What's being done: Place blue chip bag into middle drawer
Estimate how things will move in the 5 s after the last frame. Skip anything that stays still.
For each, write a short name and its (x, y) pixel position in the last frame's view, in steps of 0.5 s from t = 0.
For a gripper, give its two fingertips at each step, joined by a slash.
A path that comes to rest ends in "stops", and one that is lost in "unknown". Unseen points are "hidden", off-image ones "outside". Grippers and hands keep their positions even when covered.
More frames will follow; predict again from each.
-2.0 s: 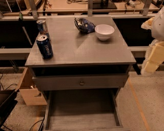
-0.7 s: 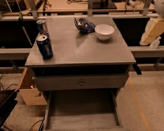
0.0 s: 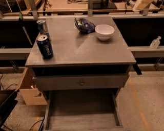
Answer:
blue chip bag: (85, 25) (85, 25) (85, 25) (85, 25) (85, 25) (85, 25) (85, 25) (84, 25) (81, 26) (79, 25) (76, 23)
robot gripper: (134, 10)/(136, 0) (128, 12)/(130, 0) (110, 12)/(114, 0) (96, 18)/(101, 0) (83, 23)/(88, 0) (79, 29)/(85, 4) (77, 34)/(84, 6) (76, 33)/(82, 14) (76, 30)/(80, 19) (75, 26)/(77, 21) (73, 22)/(74, 17)

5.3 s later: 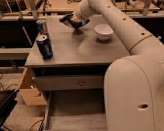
blue chip bag: (75, 21) (74, 11) (74, 2) (77, 4) (73, 15) (96, 39) (120, 62) (116, 67) (105, 80) (97, 91) (89, 103)
robot gripper: (71, 19)/(73, 14) (72, 10)/(74, 7) (73, 0)/(75, 0) (78, 2)/(80, 1) (75, 8)/(78, 4) (99, 34)/(102, 25) (126, 59)/(130, 51) (122, 64)/(125, 56) (111, 78)/(113, 71) (102, 89)/(104, 83) (93, 100)/(95, 95)

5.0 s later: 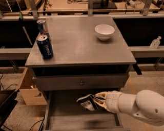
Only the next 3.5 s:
blue chip bag: (89, 103) (80, 106) (75, 107) (75, 107) (75, 107) (86, 117) (89, 121) (89, 121)
robot gripper: (93, 100)/(95, 95) (83, 103)/(85, 99) (78, 104)/(79, 100) (78, 104)/(79, 100) (77, 104)/(79, 100) (78, 117)/(83, 90) (80, 121)/(87, 84) (82, 119)/(89, 82)

